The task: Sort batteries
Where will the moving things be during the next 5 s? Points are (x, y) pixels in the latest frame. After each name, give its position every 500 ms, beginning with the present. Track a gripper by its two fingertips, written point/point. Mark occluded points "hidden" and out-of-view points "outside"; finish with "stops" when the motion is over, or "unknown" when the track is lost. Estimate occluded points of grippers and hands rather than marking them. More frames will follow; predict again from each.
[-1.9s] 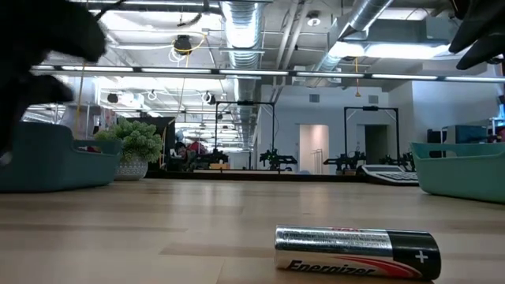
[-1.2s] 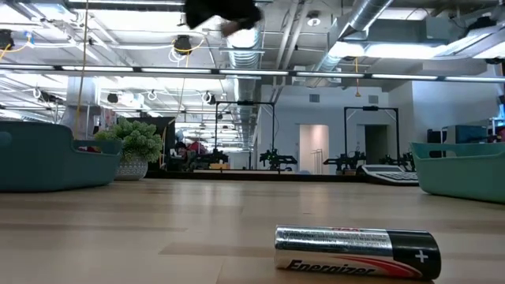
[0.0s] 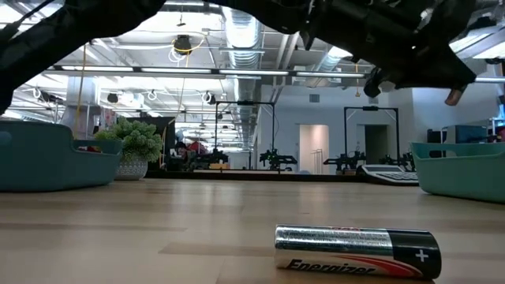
black and copper battery: (458, 90) (488, 135) hidden hidden hidden hidden hidden hidden hidden hidden hidden
robot's left gripper: (468, 74)/(474, 71) (500, 113)/outside (490, 130)/outside (481, 86)/(502, 76) (363, 7)/outside (299, 4)/outside (257, 48)/(256, 33) (225, 25)/(224, 2) outside outside outside
robot's right gripper: outside outside (488, 45)/(491, 59) (485, 38)/(489, 53) (503, 24)/outside outside outside outside outside outside (233, 2)/(233, 3)

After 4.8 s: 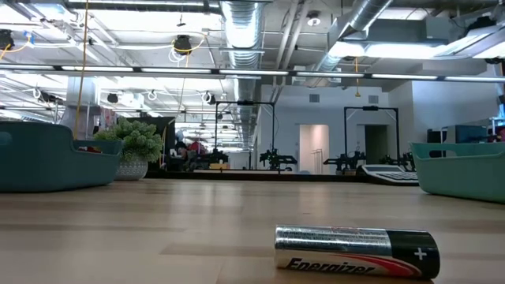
silver Energizer battery: hidden hidden (63, 110) (63, 126) (63, 127) (62, 126) hidden hidden hidden hidden hidden
robot's left gripper: outside (27, 26)/(11, 4) (67, 24)/(57, 7) (68, 32)/(59, 17) (68, 34)/(59, 19) (68, 34)/(60, 18) (68, 34)/(60, 18) (70, 34)/(62, 19) (94, 64)/(91, 54) (166, 53)/(164, 41) (240, 26)/(242, 13)
robot's right gripper: outside (149, 44)/(150, 45) (60, 102)/(61, 103) (61, 124)/(65, 127) (59, 121)/(64, 124) (59, 121)/(64, 125) (56, 118)/(69, 127) (81, 71)/(96, 85) (229, 85)/(237, 89) (372, 79)/(382, 84) outside

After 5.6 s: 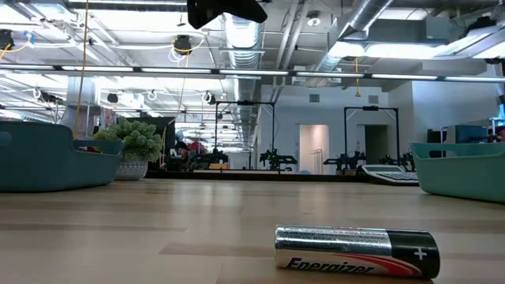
black and copper battery: hidden hidden hidden hidden hidden (467, 207) (431, 203) (406, 201) (385, 200) (370, 198) (361, 198)
robot's left gripper: (266, 15)/outside (266, 14)/outside (266, 15)/outside (267, 17)/(270, 0) (255, 21)/(255, 6) (215, 56)/(209, 44) (141, 57)/(130, 44) (114, 40)/(106, 29) (106, 44)/(101, 34) (105, 51)/(101, 40) (107, 51)/(103, 41)
robot's right gripper: outside outside outside outside outside outside (460, 5)/(461, 6) (190, 28)/(191, 29) (87, 94)/(87, 94) (77, 118)/(78, 118) (78, 118)/(83, 122)

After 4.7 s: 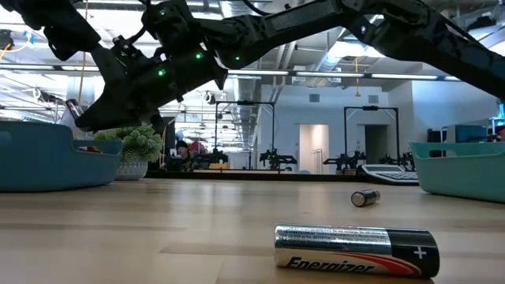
silver Energizer battery: (357, 252) (357, 252) (357, 252) (357, 252) (357, 252) (357, 252) (357, 252) (357, 252) (357, 252) (357, 252) (337, 245)
black and copper battery: (365, 198) (358, 197) (353, 197) (350, 197) (352, 197) (351, 197) (350, 197) (350, 196) (350, 196) (350, 196) hidden
robot's left gripper: (105, 51)/(101, 41) (107, 51)/(103, 41) (105, 53)/(102, 44) (105, 71)/(100, 63) (96, 96)/(90, 88) (105, 86)/(99, 76) (111, 76)/(105, 64) (162, 52)/(156, 36) (279, 61)/(274, 39) (369, 172)/(394, 164) (328, 264)/(342, 282)
robot's right gripper: (79, 119)/(82, 120) (77, 118)/(84, 122) (77, 112)/(91, 121) (198, 102)/(211, 112) (280, 117)/(293, 117) (308, 116)/(321, 115) (366, 110)/(379, 108) (434, 113)/(446, 120) (478, 59)/(475, 78) outside outside

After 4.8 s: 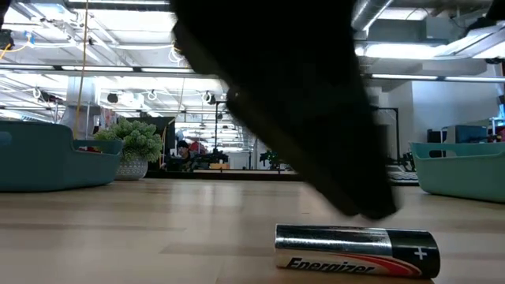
silver Energizer battery: (357, 252) (305, 233) (227, 161) (130, 95) hidden hidden hidden hidden hidden hidden hidden
robot's left gripper: (360, 219)/(384, 225) (299, 281)/outside (234, 155)/(233, 154) (129, 88)/(129, 86) (67, 130)/(70, 129) (74, 169)/(76, 169) (68, 169)/(74, 169) (104, 92)/(108, 88) (119, 88)/(121, 79) (119, 96)/(126, 87) (127, 92)/(135, 82)
robot's right gripper: outside outside outside outside (487, 44)/(486, 85) (388, 51)/(403, 86) (377, 48)/(395, 83) (322, 70)/(341, 96) (273, 74)/(279, 92) (326, 103)/(320, 110) (371, 152)/(339, 153)

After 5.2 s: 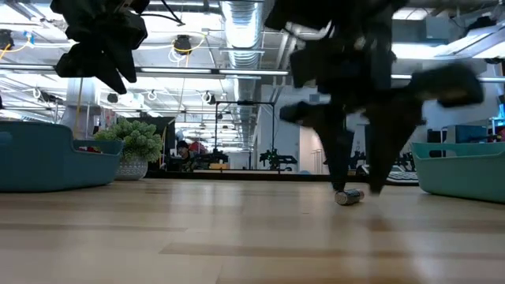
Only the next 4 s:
black and copper battery: (350, 196) (354, 168) (385, 120) (432, 112) hidden hidden hidden hidden hidden
robot's left gripper: (127, 92)/(135, 82) (127, 92)/(135, 83) (130, 92)/(131, 84) (168, 80)/(167, 74) (163, 78)/(159, 72) (141, 68)/(135, 60) (123, 44)/(112, 36) (115, 52)/(102, 44) (113, 60)/(99, 51)
robot's right gripper: (376, 191)/(342, 189) (358, 201)/(356, 201) (350, 93)/(350, 93) (439, 132)/(439, 132) (463, 174)/(463, 174) (463, 176)/(470, 177) (469, 169)/(483, 172) (442, 109)/(454, 120) (443, 102)/(454, 114)

